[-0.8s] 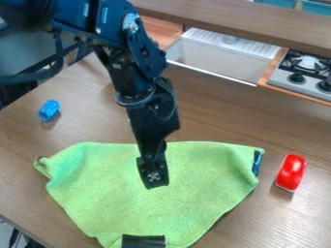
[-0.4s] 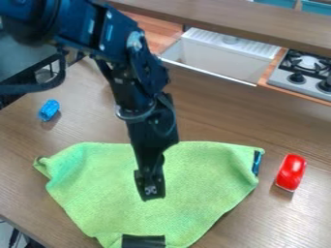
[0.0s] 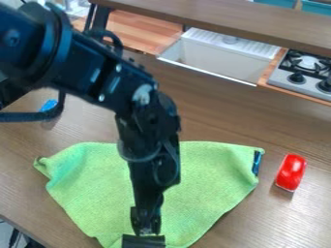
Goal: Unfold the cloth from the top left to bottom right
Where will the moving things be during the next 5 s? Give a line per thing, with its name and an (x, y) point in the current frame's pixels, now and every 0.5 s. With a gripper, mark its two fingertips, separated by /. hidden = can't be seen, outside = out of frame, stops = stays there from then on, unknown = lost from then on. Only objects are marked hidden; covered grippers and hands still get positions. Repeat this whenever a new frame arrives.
green cloth with black taped corners: (149, 186) (149, 187) (149, 187) (150, 187) (151, 183) (152, 179) (153, 173) (154, 163) (155, 153) (156, 149) (157, 146)
robot gripper: (147, 236)/(148, 224) (149, 240)/(150, 229) (151, 244)/(152, 233) (154, 240)/(155, 230) (158, 203)/(158, 195) (162, 166)/(161, 160) (164, 134)/(163, 129) (162, 109)/(161, 104) (161, 83)/(160, 79) (157, 76)/(157, 72) (162, 70)/(161, 66)

